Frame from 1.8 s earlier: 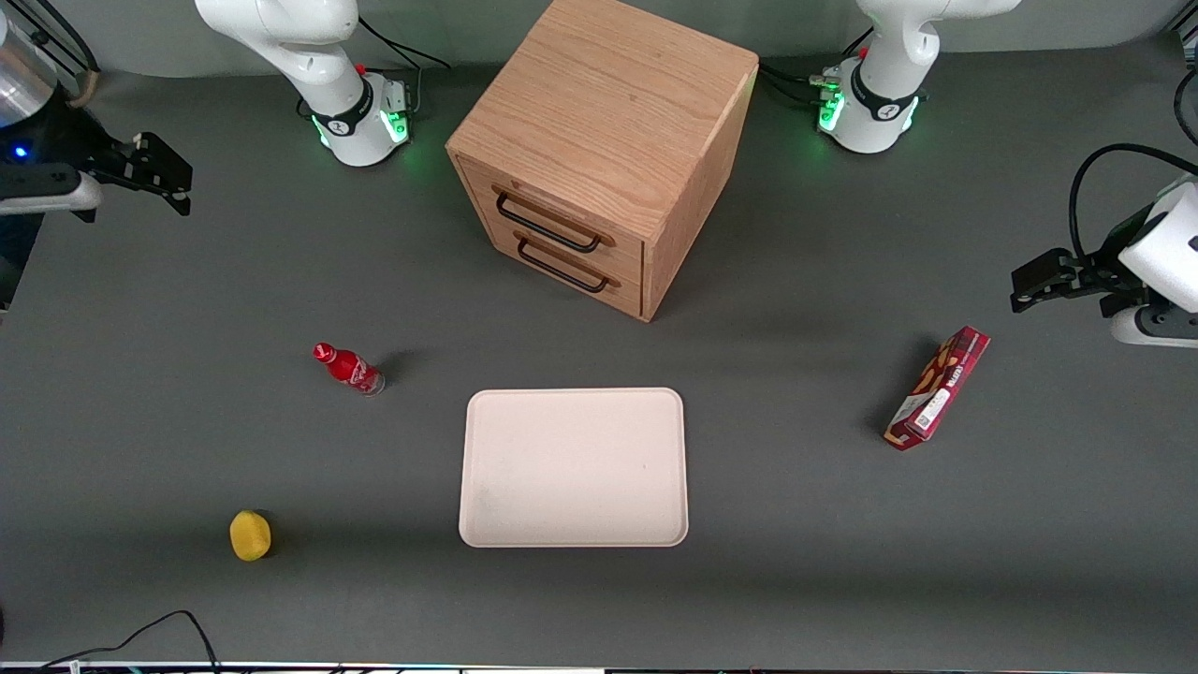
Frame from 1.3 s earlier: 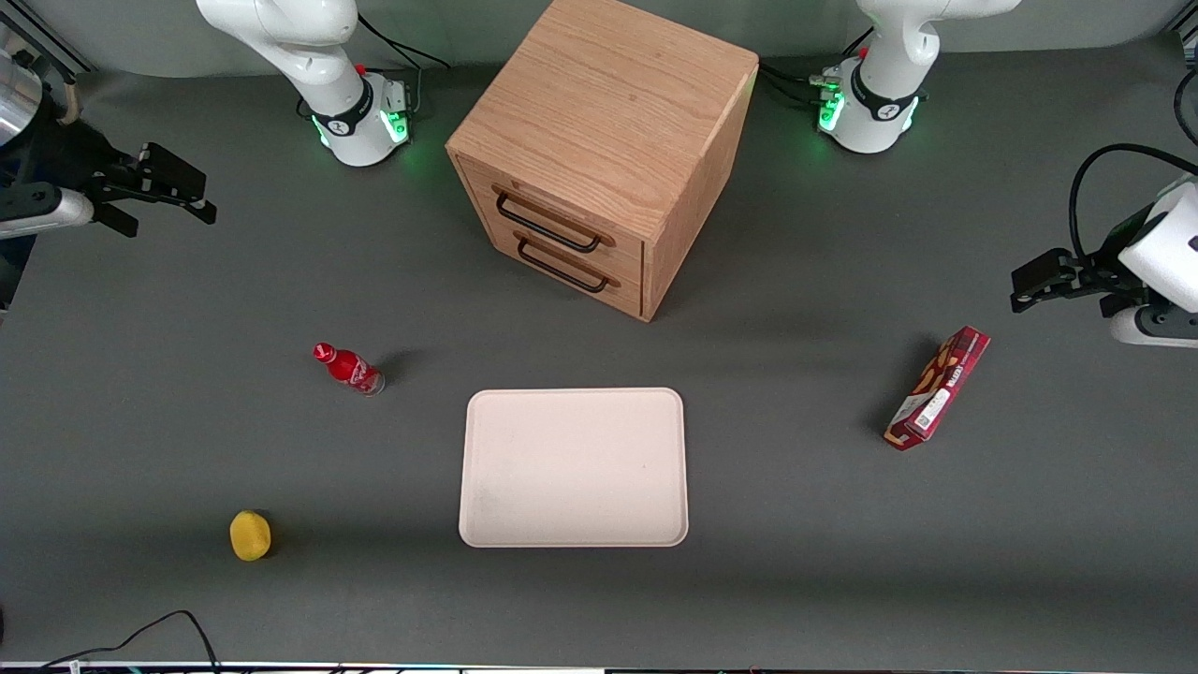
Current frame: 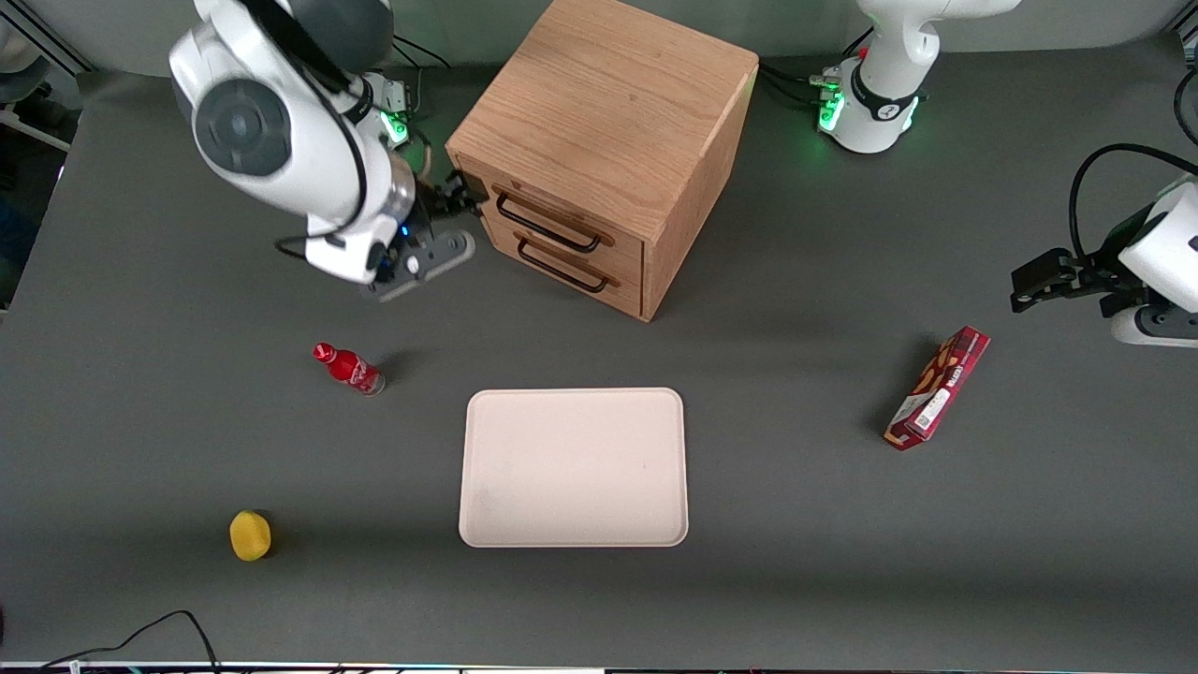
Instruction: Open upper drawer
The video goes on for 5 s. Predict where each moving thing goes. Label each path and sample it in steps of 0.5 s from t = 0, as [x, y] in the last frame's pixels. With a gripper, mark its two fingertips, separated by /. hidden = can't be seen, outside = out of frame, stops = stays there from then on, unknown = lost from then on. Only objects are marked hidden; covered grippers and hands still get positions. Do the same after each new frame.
gripper: [419, 242]/[477, 212] [456, 271]/[500, 226] [493, 267]/[529, 216] [500, 269]/[534, 218] [509, 269]/[540, 220] [513, 267]/[543, 218] [522, 268]/[552, 220] [525, 272]/[557, 225] [530, 277]/[560, 232] [526, 280]/[557, 235] [523, 287]/[554, 241]

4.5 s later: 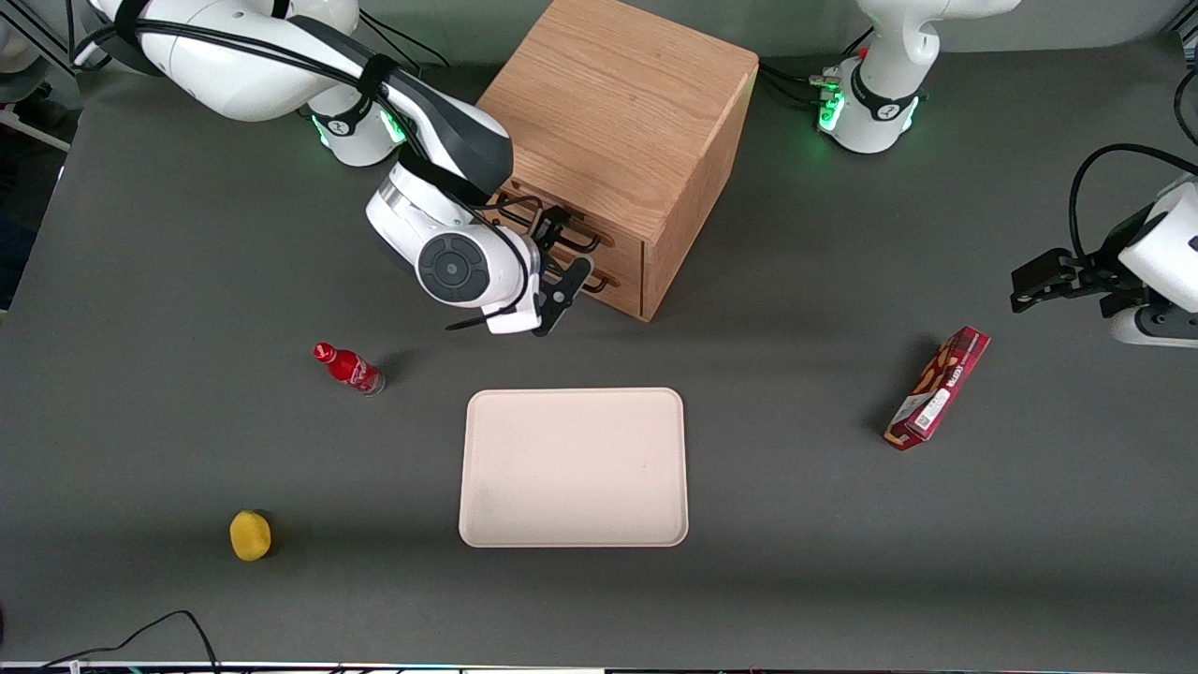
wooden upper drawer with black handle: [592, 159] [586, 169] [579, 180] [572, 192] [563, 205] [552, 222] [541, 239] [529, 254] [519, 269] [513, 275] [507, 281]
gripper: [527, 280]/[557, 234] [524, 285]/[554, 239] [510, 308]/[543, 262] [497, 323]/[531, 278] [486, 336]/[522, 291] [468, 355]/[506, 312] [450, 376]/[491, 334] [438, 390]/[481, 349] [419, 410]/[463, 370] [405, 423]/[450, 382] [402, 429]/[446, 388]

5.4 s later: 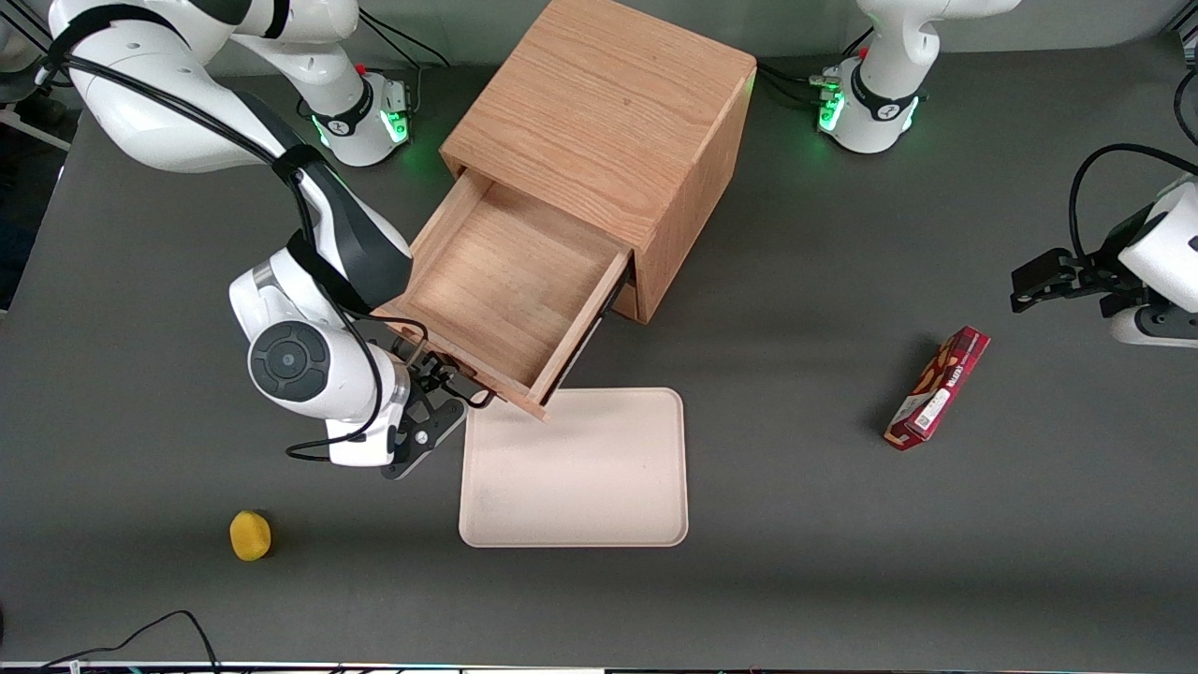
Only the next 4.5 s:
gripper: [402, 427]/[446, 385] [398, 423]/[443, 381] [386, 416]/[433, 373] [371, 396]/[421, 351] [309, 352]/[369, 309] [229, 301]/[298, 276] [137, 253]/[213, 241] [116, 245]/[191, 236] [146, 246]/[219, 233] [139, 253]/[209, 249]

